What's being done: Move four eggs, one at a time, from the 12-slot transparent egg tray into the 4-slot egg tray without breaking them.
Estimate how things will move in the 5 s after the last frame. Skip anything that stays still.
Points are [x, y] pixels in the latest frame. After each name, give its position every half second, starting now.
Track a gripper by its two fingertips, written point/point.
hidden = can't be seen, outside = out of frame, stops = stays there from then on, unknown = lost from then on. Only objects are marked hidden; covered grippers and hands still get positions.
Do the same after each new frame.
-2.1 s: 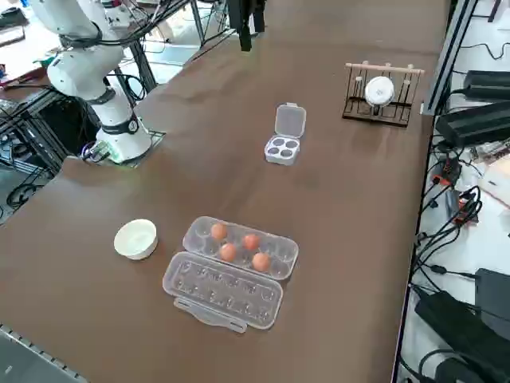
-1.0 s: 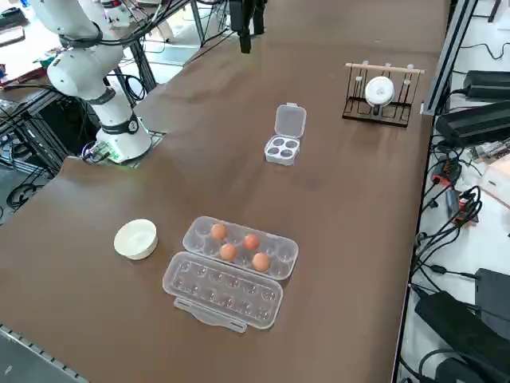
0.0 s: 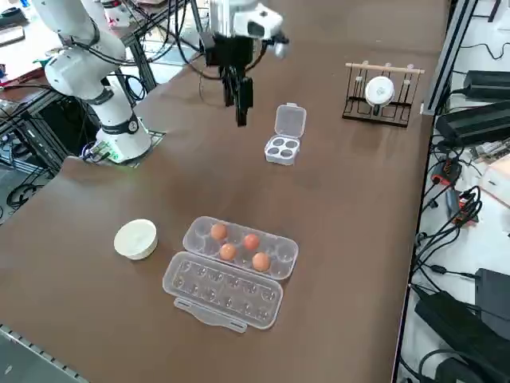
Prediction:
gripper: [241, 125]/[229, 105] [246, 172]/[223, 156] [236, 198]/[212, 185] [231, 217]/[207, 204] [232, 227]/[207, 216] [233, 231]/[208, 221] [231, 233]/[207, 223] [232, 235]/[208, 225] [231, 237]/[209, 228] [229, 237]/[210, 230] [228, 237]/[212, 231]

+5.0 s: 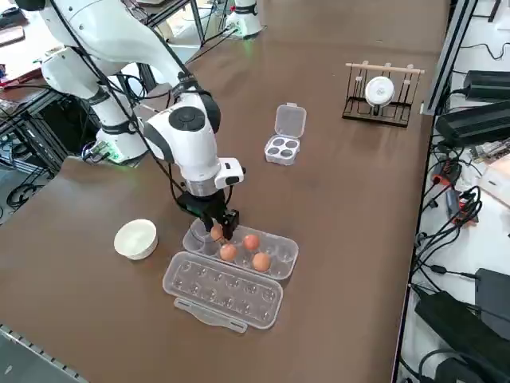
light brown egg: [218, 232] [222, 213] [230, 187] [248, 149] [260, 137] [272, 125] [279, 119] [279, 120] [280, 123] [279, 129] [279, 134]
gripper: [228, 237]/[212, 231] [229, 232]/[213, 225] [236, 191]/[221, 182] [259, 148]/[250, 137] [270, 125]/[265, 115] [278, 127]/[275, 118] [281, 125]/[279, 115] [282, 124]/[281, 114] [281, 129]/[281, 120] [281, 136]/[280, 126] [280, 140]/[280, 130]

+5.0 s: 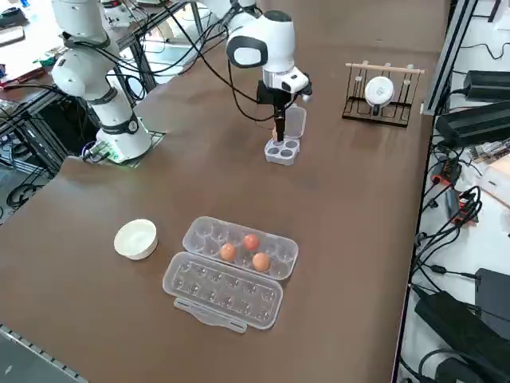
gripper: [280, 140]/[280, 130] [280, 142]/[279, 132] [280, 143]/[279, 127] [286, 138]/[284, 122] [283, 140]/[274, 123] [270, 182]/[250, 164] [273, 224]/[246, 207] [272, 238]/[244, 224] [268, 242]/[239, 228] [265, 246]/[237, 234] [264, 248]/[238, 237]

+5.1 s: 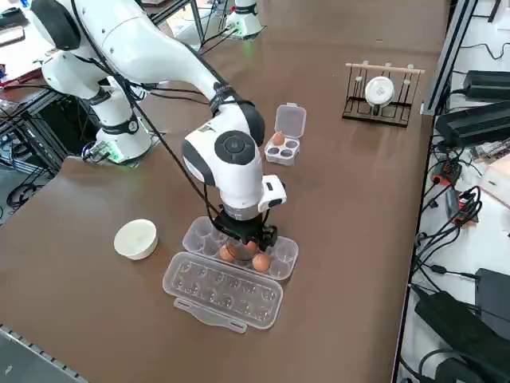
reddish brown egg: [251, 244] [251, 243] [250, 242] [256, 216] [265, 183] [273, 149] [284, 134] [289, 130] [288, 132] [288, 135] [290, 139]
gripper: [263, 248]/[238, 237] [261, 246]/[244, 239] [261, 246]/[243, 238] [257, 225]/[240, 215] [267, 179]/[253, 166] [278, 154]/[270, 140] [288, 141]/[285, 128] [292, 134]/[293, 123] [289, 137]/[290, 126] [289, 141]/[291, 130] [290, 144]/[291, 134]

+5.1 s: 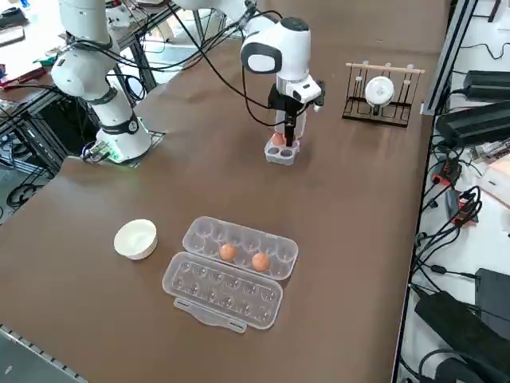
gripper: [290, 145]/[291, 134] [290, 146]/[292, 128] [287, 137]/[287, 119] [271, 160]/[261, 139] [248, 196]/[231, 175] [243, 223]/[220, 204] [247, 237]/[222, 219] [244, 250]/[218, 233] [242, 254]/[216, 238] [242, 258]/[216, 244] [242, 258]/[217, 245]

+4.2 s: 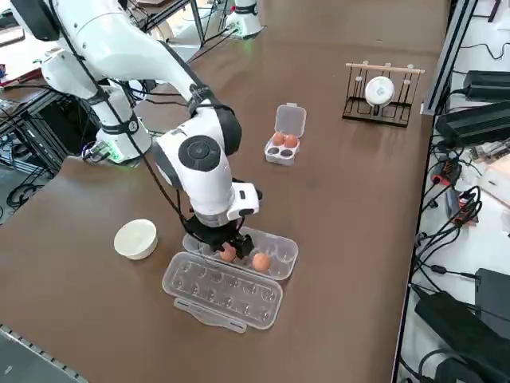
light brown egg: [228, 252] [228, 253] [228, 253] [228, 254] [228, 253] [228, 253] [233, 227] [238, 201] [243, 175] [255, 157] [267, 139]
gripper: [241, 256]/[216, 241] [242, 258]/[217, 245] [242, 259]/[217, 246] [242, 259]/[219, 248] [238, 257]/[220, 249] [238, 257]/[220, 249] [236, 250]/[218, 241] [238, 225]/[221, 214] [252, 181]/[239, 168] [265, 157]/[256, 143] [275, 139]/[270, 126]

